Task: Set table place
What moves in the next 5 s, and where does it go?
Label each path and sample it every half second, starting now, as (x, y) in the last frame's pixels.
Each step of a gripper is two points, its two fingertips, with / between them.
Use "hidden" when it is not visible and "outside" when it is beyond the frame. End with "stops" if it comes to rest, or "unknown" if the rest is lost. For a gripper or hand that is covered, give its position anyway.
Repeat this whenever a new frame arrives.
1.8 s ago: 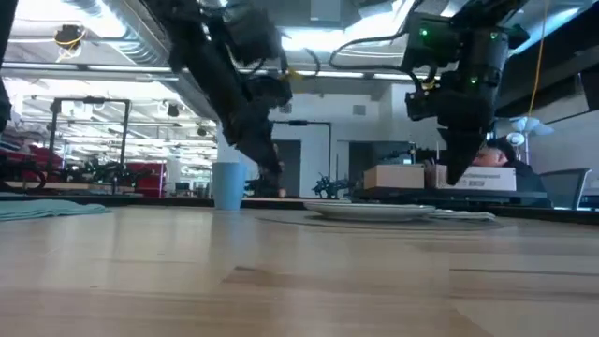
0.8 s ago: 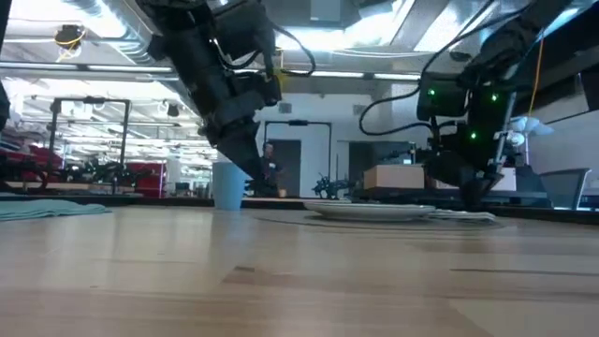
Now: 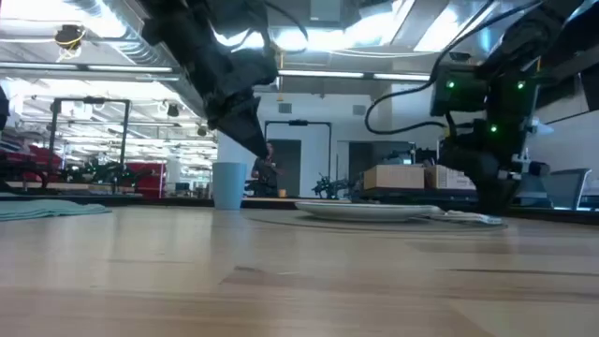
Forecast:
teal cloth napkin: (39, 210) (39, 210) (39, 210) (39, 210) (39, 210) (39, 210) (39, 210) (39, 210) (56, 211) (84, 213) (95, 214)
left gripper: (263, 158)/(267, 156) (263, 158)/(267, 156) (269, 177)/(273, 175) (274, 198)/(278, 196) (263, 202)/(267, 200) (234, 179)/(238, 177) (139, 179)/(143, 178) (57, 199)/(63, 198) (81, 209)/(87, 208) (149, 209)/(154, 208) (134, 194)/(139, 193)
right gripper: (487, 217)/(492, 217) (505, 222)/(511, 222) (450, 181)/(454, 182) (415, 156)/(418, 158) (413, 156)/(416, 157) stops

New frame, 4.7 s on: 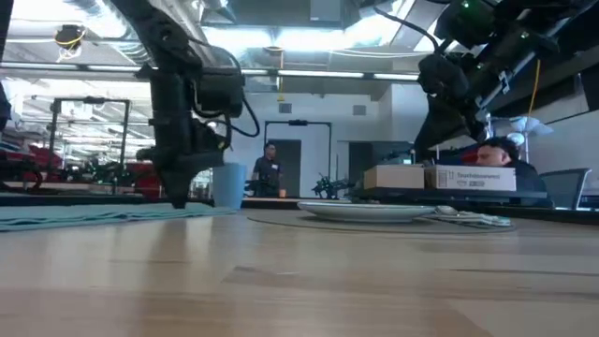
teal cloth napkin: (95, 214) (95, 214) (95, 214) (95, 214) (98, 217) (104, 221) stops
left gripper: (177, 209)/(182, 208) (105, 183)/(110, 183) (0, 183)/(0, 183) (0, 202)/(0, 201) (51, 215)/(54, 213) (111, 216)/(118, 214) (68, 214)/(75, 212) (65, 208)/(73, 206) (62, 201)/(70, 198) (16, 196)/(27, 191) (4, 200)/(11, 194)
right gripper: (413, 152)/(416, 154) (413, 152)/(416, 154) (413, 151)/(416, 153) (413, 150)/(416, 152) (413, 149)/(416, 151) (413, 149)/(416, 151) (413, 149)/(416, 151) (413, 149)/(416, 151) (413, 142)/(416, 144) (414, 125)/(417, 129) (415, 121)/(419, 125)

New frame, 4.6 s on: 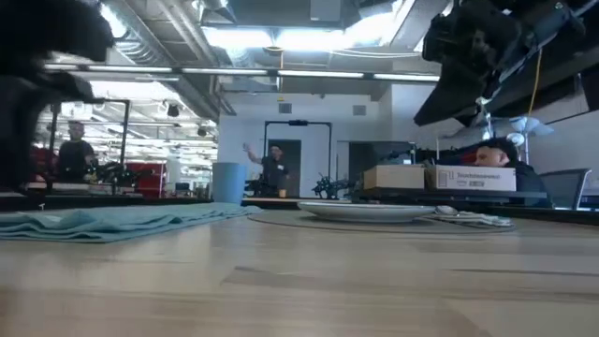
teal cloth napkin: (109, 221) (109, 221) (109, 221) (109, 221) (105, 220) (94, 211) (95, 136) (146, 139) (162, 158) (179, 176) (184, 190)
left gripper: (7, 195)/(19, 190) (4, 201)/(9, 195) (0, 208)/(0, 200) (0, 223)/(0, 212) (0, 211)/(0, 208) (0, 163)/(0, 161) (4, 13)/(11, 11) (126, 67)/(132, 66) (153, 98)/(158, 97) (180, 129)/(185, 128) (193, 156)/(197, 155)

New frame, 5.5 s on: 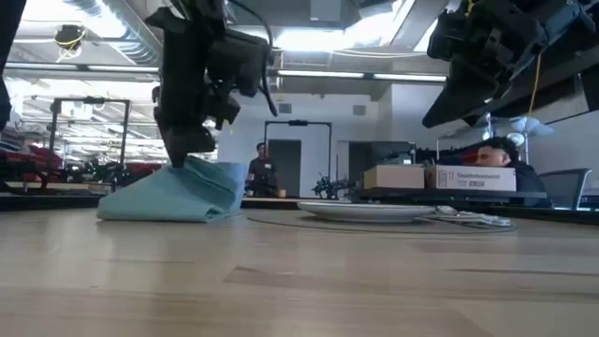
teal cloth napkin: (176, 195) (168, 200) (168, 200) (168, 201) (139, 201) (91, 200) (91, 201) (94, 204) (100, 208) stops
left gripper: (176, 168)/(181, 168) (183, 173)/(188, 172) (202, 175)/(206, 174) (189, 193)/(194, 192) (132, 196)/(137, 195) (59, 183)/(66, 182) (117, 175)/(122, 173) (142, 210)/(149, 208) (131, 208)/(139, 207) (104, 172)/(109, 170) (92, 173)/(98, 171)
right gripper: (422, 123)/(426, 127) (422, 123)/(426, 127) (422, 123)/(426, 127) (422, 123)/(426, 127) (422, 123)/(426, 127) (422, 123)/(426, 127) (421, 123)/(425, 127) (421, 123)/(425, 127) (420, 121)/(423, 125) (413, 117)/(417, 122) (409, 133)/(413, 137)

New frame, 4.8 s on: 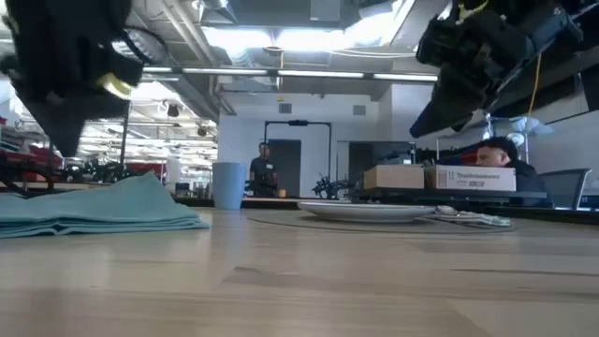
teal cloth napkin: (100, 209) (104, 209) (112, 210) (112, 210) (112, 211) (114, 213) (117, 214) stops
left gripper: (66, 158)/(73, 156) (129, 195)/(137, 193) (180, 172)/(185, 169) (149, 146)/(154, 143) (118, 120)/(123, 117) (102, 205)/(108, 202) (137, 211)/(144, 207) (98, 197)/(105, 193) (52, 206)/(61, 203) (55, 216)/(65, 213) (70, 216)/(79, 213)
right gripper: (410, 132)/(414, 137) (407, 134)/(411, 139) (394, 115)/(399, 120) (322, 116)/(328, 126) (250, 116)/(257, 132) (254, 133)/(261, 148) (248, 160)/(256, 172) (229, 167)/(240, 181) (214, 175)/(230, 194) (198, 183)/(223, 201) (196, 189)/(221, 203)

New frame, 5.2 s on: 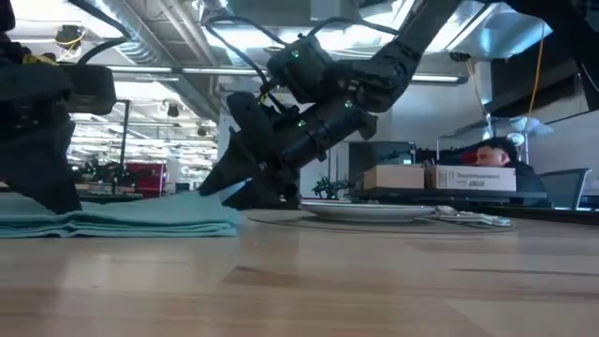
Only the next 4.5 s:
teal cloth napkin: (121, 216) (120, 215) (120, 217) (119, 217) (123, 211) (128, 219) (134, 215) stops
left gripper: (71, 216)/(81, 213) (79, 214)/(88, 212) (79, 214)/(89, 212) (80, 214)/(89, 212) (80, 214)/(90, 212) (81, 214)/(91, 212) (83, 214)/(92, 212) (84, 213)/(92, 210) (89, 213)/(97, 210) (92, 213)/(100, 210)
right gripper: (199, 192)/(222, 205) (193, 181)/(215, 196) (187, 194)/(199, 201) (184, 197)/(190, 200) (168, 167)/(173, 171) (194, 197)/(200, 200) (184, 171)/(206, 175) (199, 152)/(207, 164) (223, 172)/(230, 176) (209, 175)/(219, 180)

